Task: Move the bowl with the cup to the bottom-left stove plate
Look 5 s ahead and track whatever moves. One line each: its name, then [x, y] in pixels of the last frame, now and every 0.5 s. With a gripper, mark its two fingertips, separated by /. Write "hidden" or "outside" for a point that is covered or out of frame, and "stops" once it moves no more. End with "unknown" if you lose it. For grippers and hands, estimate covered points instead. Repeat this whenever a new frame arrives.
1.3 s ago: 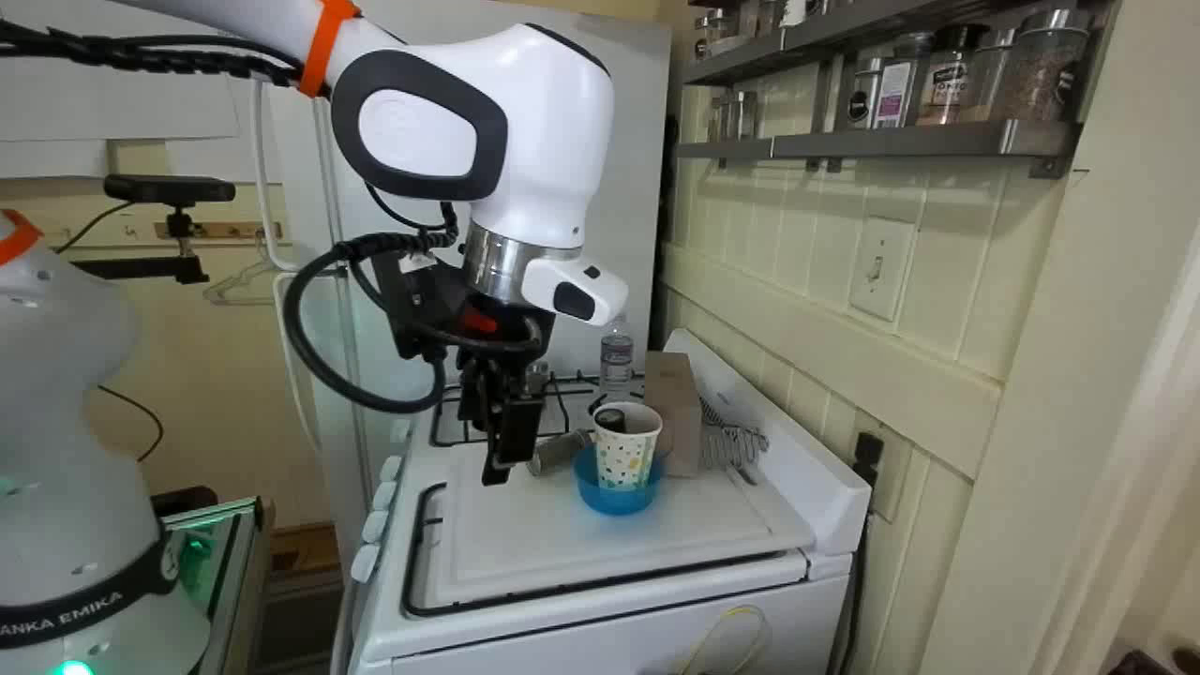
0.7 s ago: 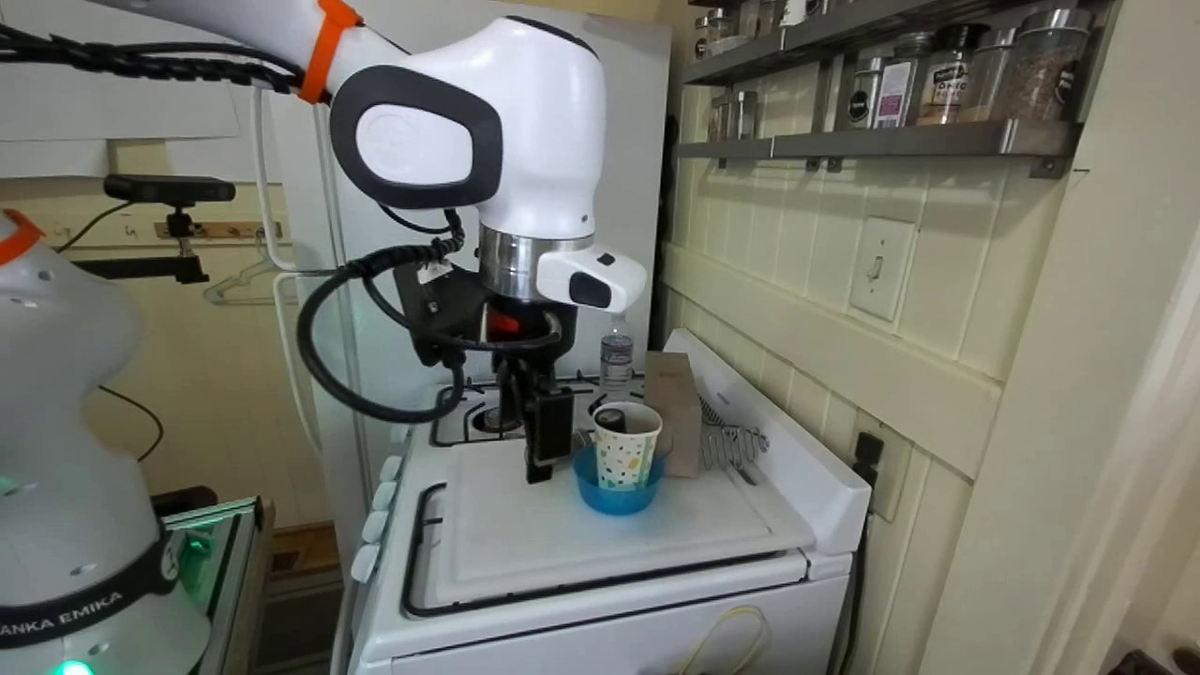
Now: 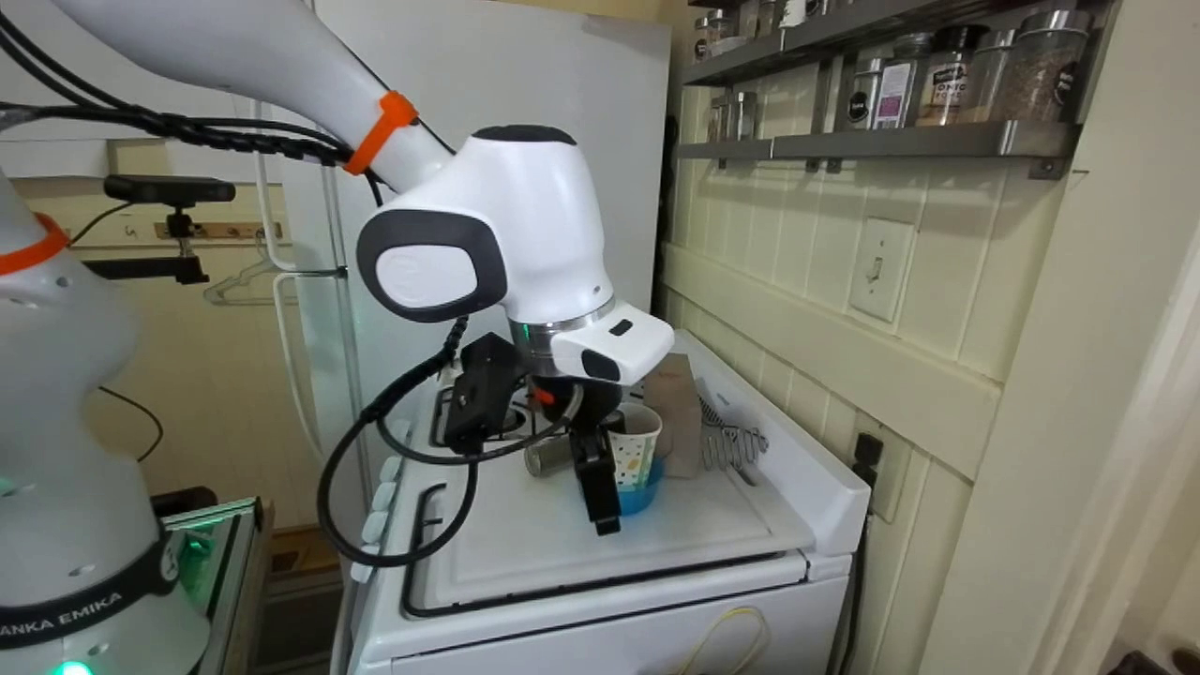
blue bowl: [617, 484] [617, 484] [617, 484] [617, 484] [617, 484] [618, 487] [618, 470] [590, 404] [538, 349] [529, 342] [514, 352]
polka-dot paper cup: [626, 448] [626, 448] [626, 448] [626, 448] hidden hidden [621, 436] [583, 373] [523, 323] [512, 318] [496, 328]
gripper: [609, 529]/[595, 468] [602, 524]/[605, 454] [586, 546]/[599, 471] [581, 558]/[595, 486] [597, 552]/[607, 486] [611, 542]/[615, 513] [619, 521]/[619, 519] [602, 434]/[601, 432] [537, 367]/[536, 366] [536, 368]/[535, 367] [498, 373]/[497, 371]

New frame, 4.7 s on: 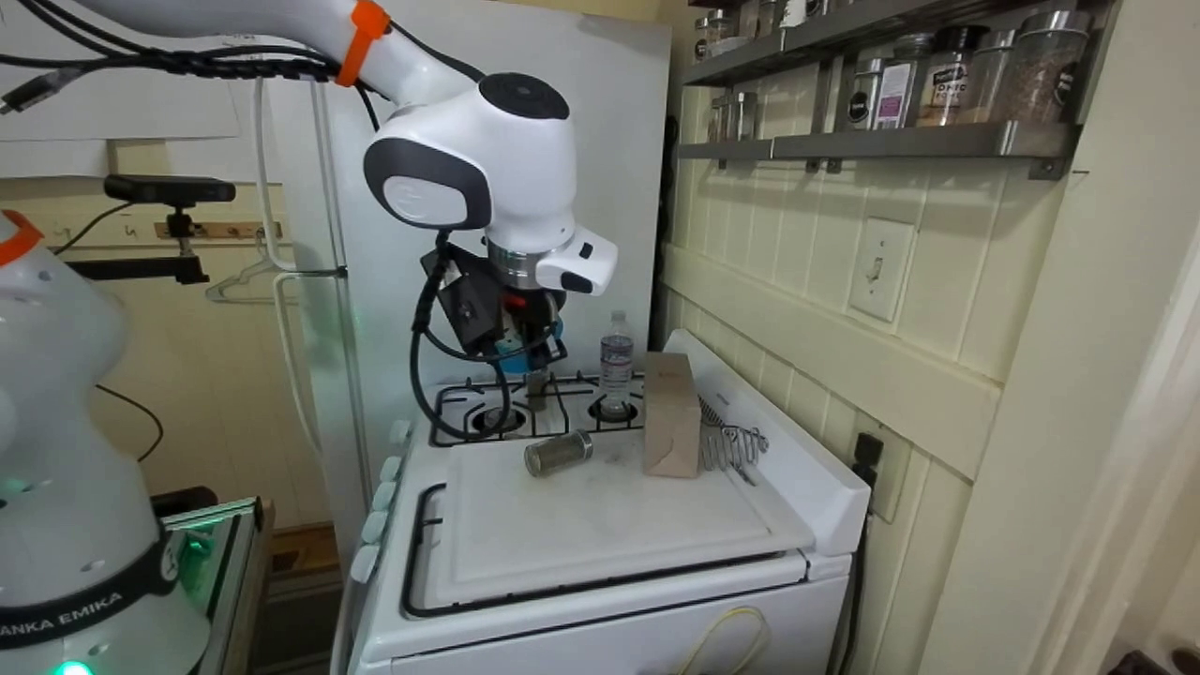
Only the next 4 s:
blue bowl: [529, 343] [501, 359] [473, 375] [448, 390] [469, 390] [476, 390] stops
polka-dot paper cup: [512, 319] [481, 337] [451, 355] [423, 371] [443, 369] [453, 368] stops
gripper: [535, 369]/[534, 367] [447, 383]/[446, 381] [440, 402]/[439, 400] [472, 408]/[471, 407] [486, 406]/[485, 405] [495, 407]/[494, 406] [502, 397]/[501, 396] [501, 401]/[499, 400] [510, 402]/[496, 388]

